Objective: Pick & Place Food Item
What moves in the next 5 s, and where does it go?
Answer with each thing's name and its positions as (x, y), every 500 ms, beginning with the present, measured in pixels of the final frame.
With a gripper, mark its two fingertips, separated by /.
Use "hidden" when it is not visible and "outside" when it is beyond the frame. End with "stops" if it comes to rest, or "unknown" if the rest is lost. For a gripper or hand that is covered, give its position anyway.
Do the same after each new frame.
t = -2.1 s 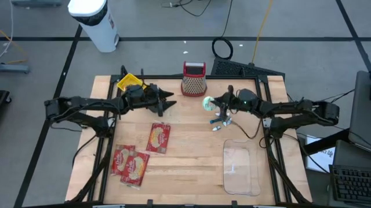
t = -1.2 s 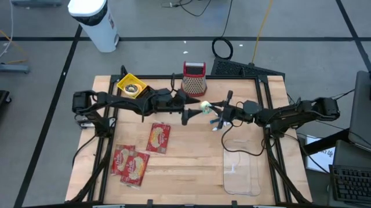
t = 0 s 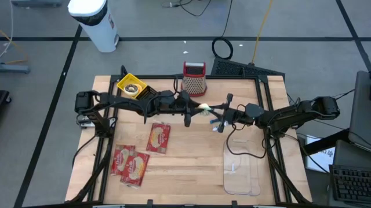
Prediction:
green-iced toy donut: (204, 109) (194, 96) (158, 80) (134, 75) hidden hidden hidden (134, 79) (137, 83) stops
robot's left gripper: (203, 105)/(204, 108) (190, 94)/(190, 95) (156, 80)/(156, 80) (132, 76)/(132, 76) (125, 79)/(125, 79) (128, 83)/(129, 83) (133, 83)/(134, 83) (129, 76)/(129, 76) (141, 82)/(141, 82) (133, 85)/(134, 85) (133, 86)/(135, 86)
robot's right gripper: (206, 110)/(207, 107) (206, 110)/(210, 101) (207, 110)/(210, 101) (211, 108)/(214, 99) stops

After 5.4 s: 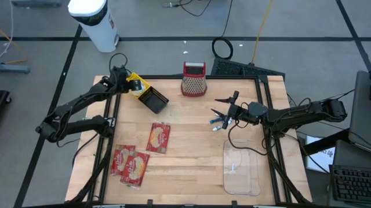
robot's left gripper: (132, 85)/(137, 84) (131, 85)/(136, 84) (131, 84)/(136, 85) (132, 84)/(136, 85) (130, 85)/(137, 85) (127, 81)/(138, 82) (137, 71)/(144, 76) (152, 85)/(155, 96) (166, 88)/(170, 101) (169, 90)/(174, 101) (169, 90)/(173, 102)
robot's right gripper: (211, 108)/(214, 100) (211, 108)/(214, 100) (211, 108)/(214, 100) (211, 108)/(214, 100) (211, 108)/(214, 100) (211, 108)/(214, 100) (211, 108)/(214, 100) (212, 111)/(214, 103) (228, 114)/(232, 108) (230, 119)/(235, 115) (227, 121)/(231, 118)

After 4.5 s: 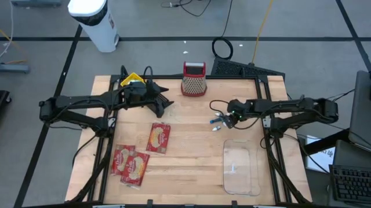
small white-capped bottle: hidden hidden hidden hidden hidden hidden hidden (226, 117) (219, 109) (213, 106) (209, 103)
robot's left gripper: (169, 90)/(174, 101) (169, 90)/(173, 102) (168, 90)/(173, 102) (168, 90)/(173, 102) (168, 90)/(173, 102) (168, 90)/(173, 102) (168, 91)/(173, 103) (170, 90)/(176, 101) (183, 87)/(189, 96) (198, 99)/(202, 106) (204, 97)/(210, 106)
robot's right gripper: (230, 119)/(235, 115) (227, 121)/(231, 118) (226, 122)/(227, 116) (227, 124)/(226, 118) (229, 124)/(228, 118) (234, 124)/(234, 119) (235, 125)/(235, 121) (233, 123)/(233, 121) (217, 110)/(217, 107) (209, 107)/(209, 105) (207, 102)/(208, 99)

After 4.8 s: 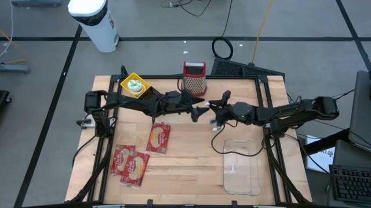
small white-capped bottle: (209, 104) (209, 102) (208, 102) (207, 101) (198, 97) hidden hidden hidden hidden hidden hidden
robot's left gripper: (205, 100)/(209, 108) (205, 95)/(211, 104) (205, 96)/(210, 103) (208, 99)/(209, 101) (201, 93)/(202, 95) (171, 91)/(172, 93) (153, 95)/(154, 96) stops
robot's right gripper: (208, 103)/(208, 101) (207, 103)/(208, 100) (207, 103)/(208, 100) (207, 102)/(208, 100) (215, 95)/(219, 91) (217, 96)/(221, 91) (215, 98)/(218, 93) stops

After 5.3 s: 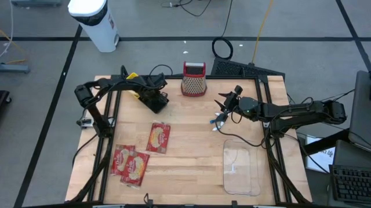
small white-capped bottle: (223, 122) (223, 122) (223, 122) (223, 122) (223, 122) (223, 122) (223, 122) (223, 122) (226, 127) (226, 130) (225, 130)
robot's left gripper: (152, 96)/(155, 97) (152, 97)/(155, 98) (153, 98)/(157, 99) (152, 97)/(158, 99) (159, 89)/(164, 91) (184, 93)/(187, 99) stops
robot's right gripper: (215, 99)/(218, 94) (215, 99)/(218, 94) (215, 99)/(218, 94) (215, 99)/(218, 94) (215, 103)/(218, 97) (221, 110)/(223, 105) (226, 113)/(229, 109) (222, 118)/(225, 115) (230, 122)/(233, 118) (229, 129)/(229, 124) (228, 132)/(226, 127)

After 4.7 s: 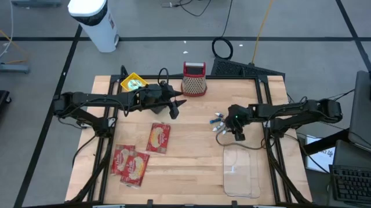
small white-capped bottle: (225, 131) (225, 130) (224, 126) (223, 122) (215, 113) (209, 113) (206, 113) stops
robot's left gripper: (183, 93)/(186, 100) (184, 95)/(187, 102) (185, 94)/(188, 101) (185, 94)/(188, 101) (194, 102)/(196, 110) (201, 107)/(202, 115) (201, 108)/(202, 116) (202, 106)/(203, 114) (202, 109)/(203, 116) (202, 112)/(202, 114) (201, 110)/(201, 111)
robot's right gripper: (226, 131)/(225, 125) (228, 133)/(226, 128) (226, 128)/(225, 125) (224, 122)/(224, 120) (213, 114)/(213, 113) (208, 114)/(208, 113) (203, 115)/(203, 113) (203, 115)/(203, 113) (202, 114)/(202, 113) (202, 114)/(202, 112) (203, 114)/(203, 110)

